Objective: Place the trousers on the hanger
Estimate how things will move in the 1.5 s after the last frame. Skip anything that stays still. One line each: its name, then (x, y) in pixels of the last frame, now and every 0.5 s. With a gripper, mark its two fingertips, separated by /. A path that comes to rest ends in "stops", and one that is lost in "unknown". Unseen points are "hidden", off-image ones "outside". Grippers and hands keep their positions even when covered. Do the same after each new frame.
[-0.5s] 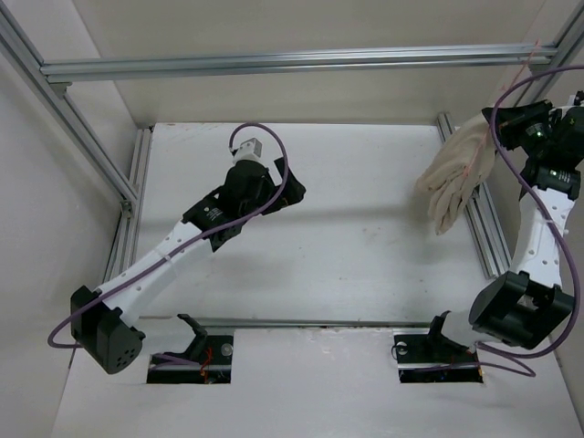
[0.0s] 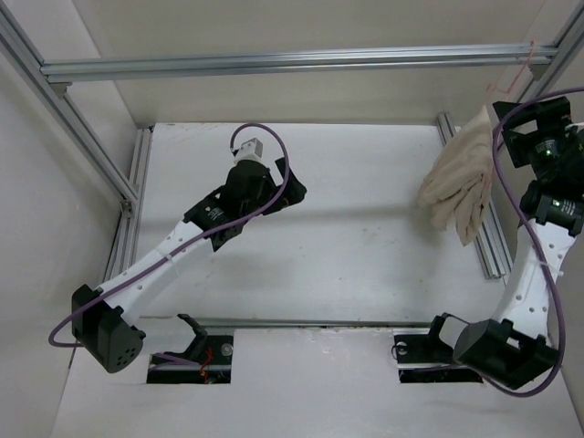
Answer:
robot's left gripper: (273, 198)/(305, 188) (272, 202)/(303, 191) (268, 210)/(300, 200) (263, 219)/(295, 209)
robot's right gripper: (498, 103)/(505, 129) (495, 103)/(516, 127) (360, 200)/(387, 203) (352, 243)/(381, 247)

